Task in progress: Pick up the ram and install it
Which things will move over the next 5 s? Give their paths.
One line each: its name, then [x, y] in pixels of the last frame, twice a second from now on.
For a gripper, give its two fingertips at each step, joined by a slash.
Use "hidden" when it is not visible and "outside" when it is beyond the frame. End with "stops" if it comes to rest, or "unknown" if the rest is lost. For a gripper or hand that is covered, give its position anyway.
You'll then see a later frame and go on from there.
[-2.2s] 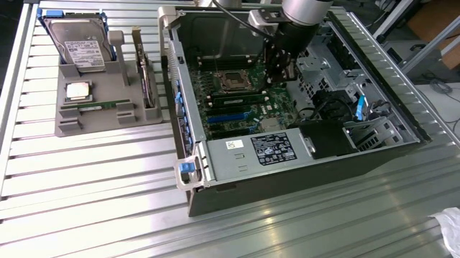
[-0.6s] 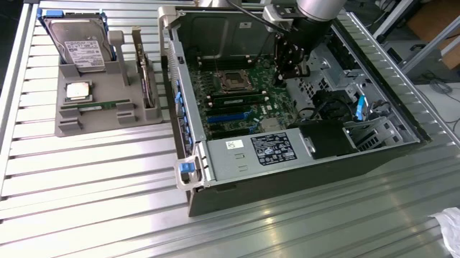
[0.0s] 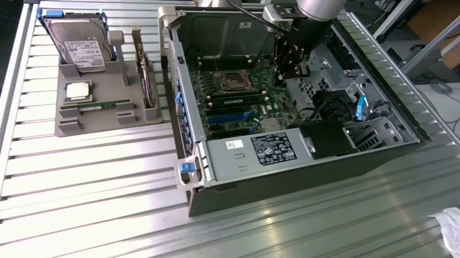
black robot gripper: [275, 85]/[273, 83] [274, 85]/[273, 83] [273, 86]/[272, 83] [270, 87]/[269, 85] [268, 89]/[266, 87] [265, 90]/[263, 88] [264, 91]/[262, 89] [263, 93]/[262, 90] stops

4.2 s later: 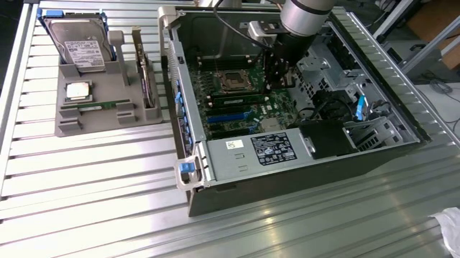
black robot gripper: [262, 94]/[261, 92] [262, 95]/[260, 92] [261, 95]/[260, 93] [260, 96]/[259, 94] [258, 95]/[257, 93] [256, 94]/[255, 92] [254, 93]/[253, 91] [248, 93]/[246, 91] [235, 95]/[234, 92] [221, 96]/[221, 94] [221, 99]/[220, 97]

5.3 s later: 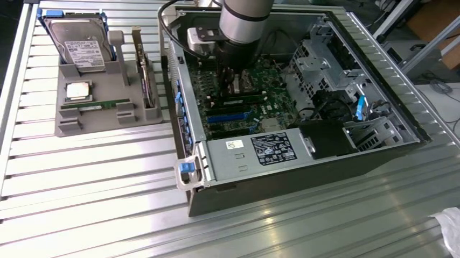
black robot gripper: [220, 100]/[219, 98] [222, 97]/[221, 95] [226, 95]/[225, 93] [234, 95]/[233, 92] [243, 94]/[241, 92] [251, 94]/[249, 91] [258, 93]/[256, 90] [263, 91]/[262, 89] [269, 87]/[267, 85] [275, 84]/[273, 82] [279, 81]/[278, 78]

